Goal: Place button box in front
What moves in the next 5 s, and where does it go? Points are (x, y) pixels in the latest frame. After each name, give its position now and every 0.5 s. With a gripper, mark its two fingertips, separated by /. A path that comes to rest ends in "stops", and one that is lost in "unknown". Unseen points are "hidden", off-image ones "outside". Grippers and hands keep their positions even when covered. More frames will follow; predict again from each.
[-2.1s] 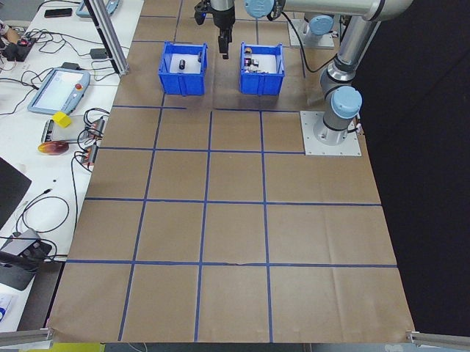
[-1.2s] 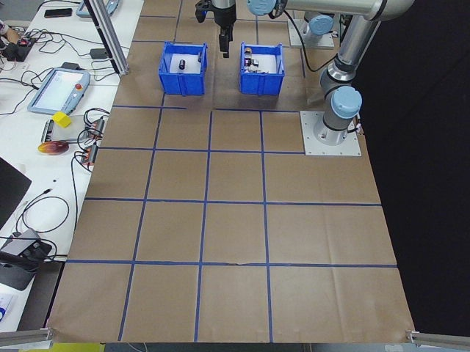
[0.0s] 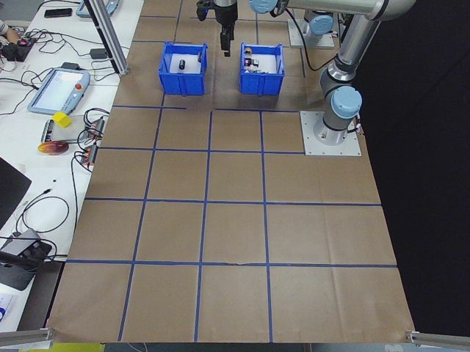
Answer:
blue bin with black cylinders: (183, 69) (183, 69) (183, 69) (183, 69) (183, 69) (183, 69) (183, 69) (182, 66) (180, 62) (182, 37) (185, 14)
robot's left gripper: (227, 55)/(231, 41) (226, 54)/(229, 40) (233, 55)/(230, 41) (260, 62)/(246, 51) (286, 64)/(267, 58) (291, 62)/(272, 59) (291, 61)/(273, 60) (289, 63)/(272, 62) (289, 65)/(273, 65) (279, 68)/(278, 68) (275, 64)/(275, 64)
robot's right gripper: outside outside (217, 6)/(202, 2) (217, 23)/(199, 22) (215, 47)/(197, 46) (213, 59)/(196, 58) (207, 69)/(198, 68) (204, 68)/(202, 67) (201, 59)/(199, 58) (198, 31)/(196, 31) (203, 9)/(201, 9)

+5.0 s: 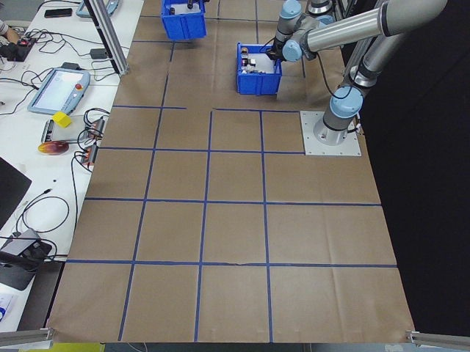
blue bin with buttons: (258, 69) (238, 70) (218, 72) (189, 68) (173, 66) stops
blue bin with black cylinders: (184, 15) (195, 10) (207, 5) (209, 4) (210, 3) (213, 4) (223, 9) (231, 16) (236, 27) (241, 39) (242, 47)
robot's left gripper: (276, 65)/(276, 65) (264, 63)/(264, 63) (237, 67)/(237, 67) (202, 63)/(201, 63) (199, 61)/(187, 60) (202, 57)/(185, 54) (212, 47)/(196, 39) (227, 44)/(215, 31) (235, 52)/(236, 36) (238, 52)/(241, 36) (240, 51)/(243, 35)
robot's right gripper: (202, 10)/(200, 10) (216, 2)/(214, 2) outside outside (226, 0)/(224, 0) outside (239, 3)/(237, 3) (251, 12)/(249, 12) (257, 22)/(254, 22) (259, 33)/(257, 33) (261, 49)/(259, 49)

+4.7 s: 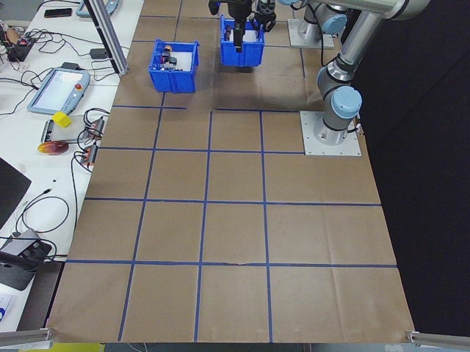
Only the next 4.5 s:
blue bin with black cylinders: (242, 43) (242, 50) (242, 58) stops
robot's right gripper: (260, 40)/(257, 39) (262, 54)/(258, 53) (267, 55)/(250, 53) (263, 49)/(246, 47) (262, 29)/(245, 25) (252, 9)/(237, 3) (237, 0)/outside outside stops

